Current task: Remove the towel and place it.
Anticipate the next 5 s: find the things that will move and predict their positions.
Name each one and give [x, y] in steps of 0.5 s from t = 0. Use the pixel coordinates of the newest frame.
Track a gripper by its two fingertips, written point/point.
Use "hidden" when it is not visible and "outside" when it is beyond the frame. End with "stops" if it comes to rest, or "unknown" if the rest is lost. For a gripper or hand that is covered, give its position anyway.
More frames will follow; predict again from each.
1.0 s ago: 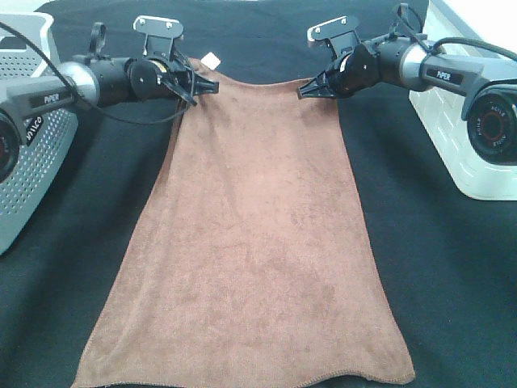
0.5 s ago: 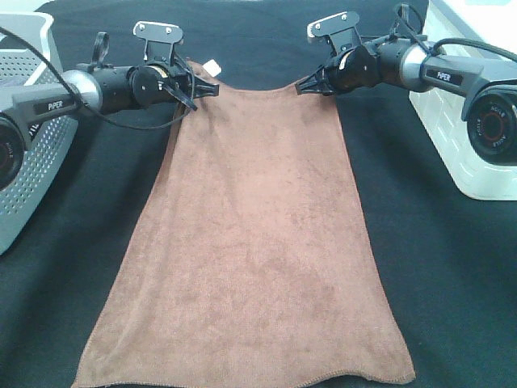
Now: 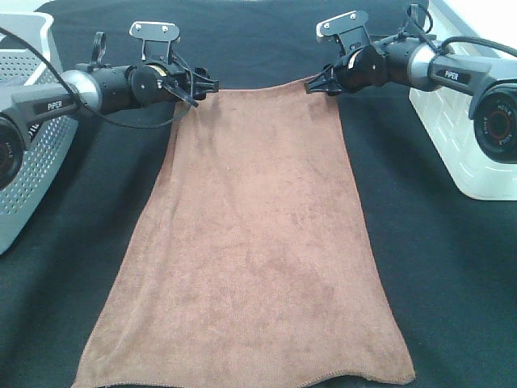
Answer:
left gripper: [197, 86]/[202, 86] [197, 88]/[202, 89] [196, 91]/[201, 91] [193, 93]/[204, 94] [172, 64]/[198, 67] [71, 13]/[132, 18] [7, 15]/[66, 16] [0, 23]/[25, 23] outside outside outside
right gripper: [322, 85]/[327, 85] [325, 87]/[330, 87] [327, 88]/[332, 88] [329, 108]/[340, 108] [341, 50]/[366, 48] [380, 9]/[430, 5] outside outside outside outside outside

